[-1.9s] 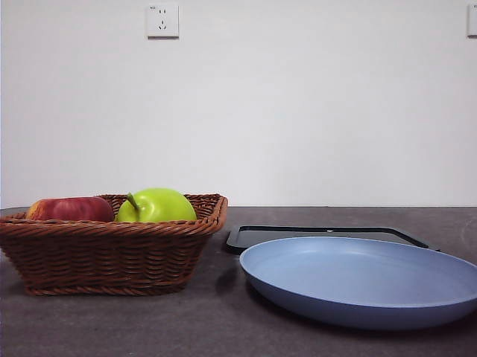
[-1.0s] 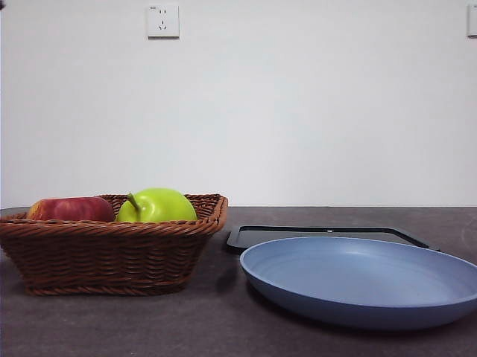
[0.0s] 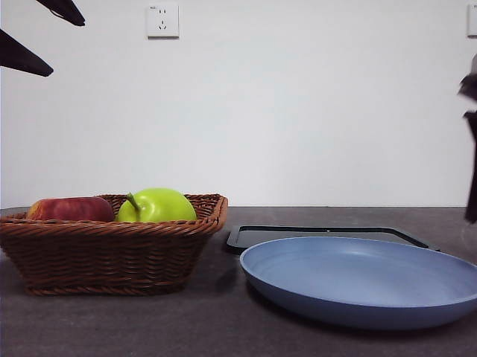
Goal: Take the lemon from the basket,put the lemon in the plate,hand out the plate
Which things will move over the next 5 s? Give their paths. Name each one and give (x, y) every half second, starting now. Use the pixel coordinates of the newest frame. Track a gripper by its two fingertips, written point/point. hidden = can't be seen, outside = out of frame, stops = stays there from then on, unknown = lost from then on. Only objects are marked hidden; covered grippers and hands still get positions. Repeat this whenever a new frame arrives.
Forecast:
blue plate: (363, 283) (362, 280) (363, 234) (367, 156) (367, 150) (366, 158) (365, 184) (364, 193) (363, 197) (338, 196) (323, 210)
yellow lemon: hidden hidden hidden hidden hidden (161, 74) (269, 40) (328, 131) (342, 163) (318, 172) (305, 193)
left gripper: (52, 72)/(84, 24) (47, 77)/(81, 32) (65, 90)/(103, 53) (113, 142)/(154, 123) (128, 208)/(163, 202) (133, 127)/(172, 126) (240, 42)/(296, 30) (301, 129)/(361, 128) (311, 138)/(374, 125) outside outside
right gripper: (469, 222)/(476, 238) (459, 253)/(475, 271) (461, 229)/(475, 248) (475, 153)/(476, 170) (476, 147)/(476, 164) (473, 156)/(476, 173) (471, 183)/(476, 199) (472, 191)/(476, 207) (476, 194)/(476, 210) (423, 191)/(428, 201) (386, 205)/(397, 211)

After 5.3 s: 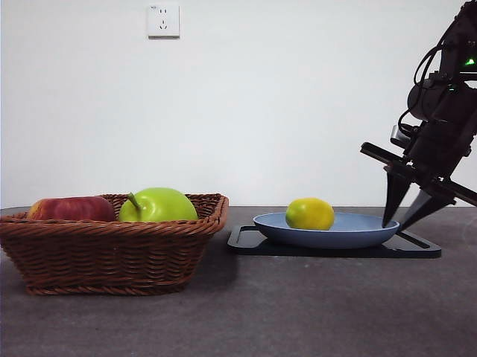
left gripper: outside outside outside (34, 51)/(36, 46) (35, 40)/(38, 35) outside outside outside outside outside outside
right gripper: (384, 227)/(398, 231) (390, 191)/(423, 205) (388, 102)/(393, 104) (407, 68)/(411, 75) (409, 63)/(413, 71) (408, 63)/(412, 71) (408, 63)/(412, 71) (408, 63)/(412, 71) (408, 63)/(412, 71) (409, 63)/(413, 70) (414, 60)/(417, 68)

